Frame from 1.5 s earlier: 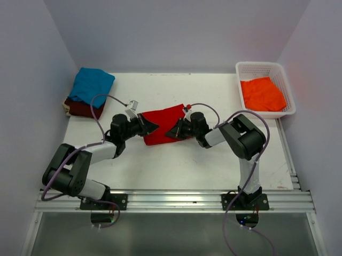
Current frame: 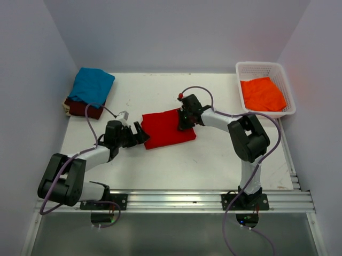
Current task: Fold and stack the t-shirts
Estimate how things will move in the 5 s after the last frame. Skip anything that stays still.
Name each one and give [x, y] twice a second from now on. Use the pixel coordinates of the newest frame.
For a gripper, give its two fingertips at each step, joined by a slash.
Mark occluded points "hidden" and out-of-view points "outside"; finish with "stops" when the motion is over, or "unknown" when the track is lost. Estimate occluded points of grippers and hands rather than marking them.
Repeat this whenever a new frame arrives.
red folded t-shirt: [168, 129] [168, 128] [170, 128] [168, 130] [149, 113] [103, 90] [88, 62] [91, 79] [92, 82] stops
robot's left gripper: [135, 140]/[149, 137] [140, 132]/[153, 128] [157, 128]/[164, 126] [161, 132]/[161, 132] [143, 109]/[143, 109] [98, 87]/[98, 87] [79, 57]/[79, 57] [87, 89]/[87, 88] [68, 90]/[72, 75] [75, 62]/[75, 62] [91, 84]/[91, 84]
robot's right gripper: [179, 129]/[179, 129] [179, 129]/[179, 129] [179, 128]/[179, 128] [178, 128]/[178, 128] [183, 123]/[189, 122] [193, 143]/[199, 142] [196, 146]/[203, 146] [196, 145]/[203, 145] [193, 144]/[200, 143] [197, 146]/[197, 146] [199, 141]/[199, 141]

